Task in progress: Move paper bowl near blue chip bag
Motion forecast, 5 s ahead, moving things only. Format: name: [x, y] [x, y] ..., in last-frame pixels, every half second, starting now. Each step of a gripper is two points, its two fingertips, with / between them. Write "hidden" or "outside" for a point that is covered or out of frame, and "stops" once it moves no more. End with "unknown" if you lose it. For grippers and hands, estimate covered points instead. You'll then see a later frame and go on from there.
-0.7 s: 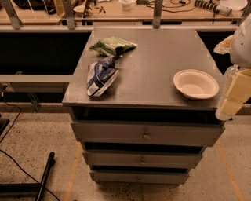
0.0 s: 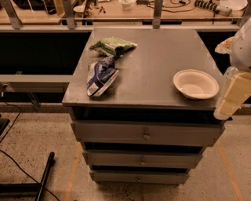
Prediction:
white paper bowl: [196, 84] [196, 84] [196, 84] [196, 83] [194, 79] [196, 76] [190, 72] [178, 68] [167, 64] [150, 68] [137, 77]
robot gripper: [216, 50]/[218, 116] [214, 54]/[212, 112] [212, 58]/[205, 109] [209, 65]/[201, 103] [204, 78]/[200, 90] [203, 81]/[201, 88] [196, 79]/[195, 84] [186, 73]/[186, 79] [177, 68]/[177, 74] [160, 73]/[161, 80] [147, 84]/[148, 92]

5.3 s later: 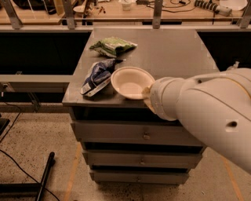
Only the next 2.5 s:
white paper bowl: [133, 83] [132, 83] [131, 83] [129, 92] stops
robot gripper: [142, 92]/[144, 100] [142, 92]/[143, 100] [141, 92]/[143, 100] [138, 79]/[148, 117] [138, 68]/[153, 127] [140, 63]/[155, 129]

